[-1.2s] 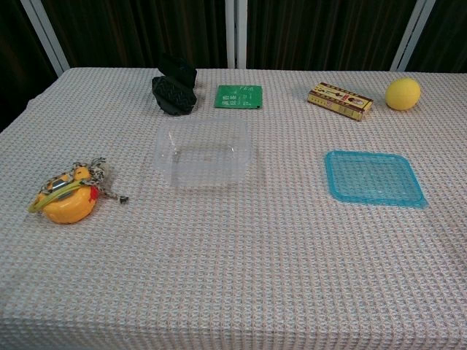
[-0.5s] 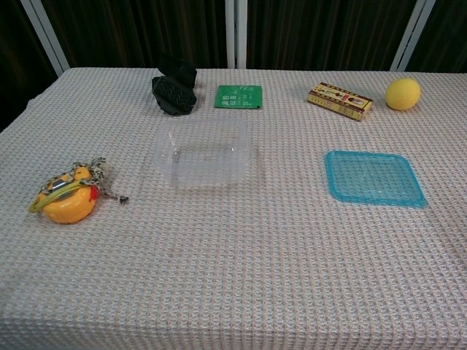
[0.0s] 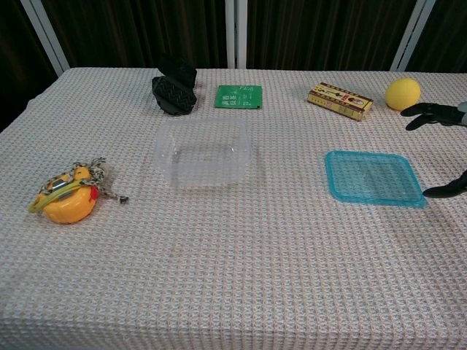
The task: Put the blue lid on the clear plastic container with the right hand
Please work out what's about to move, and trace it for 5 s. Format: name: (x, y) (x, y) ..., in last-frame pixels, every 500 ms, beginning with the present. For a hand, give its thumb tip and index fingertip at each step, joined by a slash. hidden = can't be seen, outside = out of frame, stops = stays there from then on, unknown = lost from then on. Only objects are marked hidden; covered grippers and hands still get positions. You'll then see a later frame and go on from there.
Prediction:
blue plastic lid: (374, 178) (374, 178) (374, 178) (374, 172) (319, 135) (254, 116) (205, 135) (200, 140) (200, 141) (206, 143) (207, 143)
grey and black robot hand: (424, 193)/(401, 114) (374, 204)/(356, 131) (361, 204)/(345, 134) (360, 197)/(345, 130) (306, 162)/(287, 93) (240, 145)/(220, 76) (186, 163)/(173, 99) (179, 166)/(171, 103) (179, 167)/(171, 104) (185, 170)/(178, 105) (186, 172)/(179, 105)

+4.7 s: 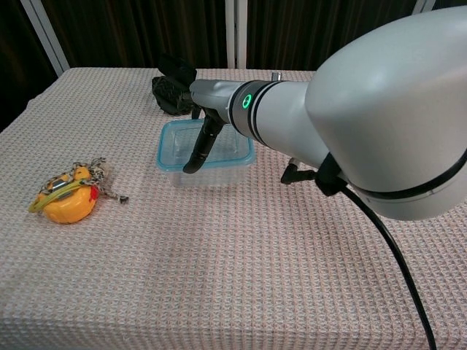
grey and black robot hand: (185, 171)/(179, 106) (188, 172)/(180, 104) (192, 172)/(177, 98) (217, 178)/(199, 104) (231, 182)/(210, 105) (239, 197)/(210, 111) (249, 219)/(214, 130) (240, 205)/(206, 115) (209, 195)/(177, 112) (192, 195)/(163, 117) (201, 177)/(174, 93)

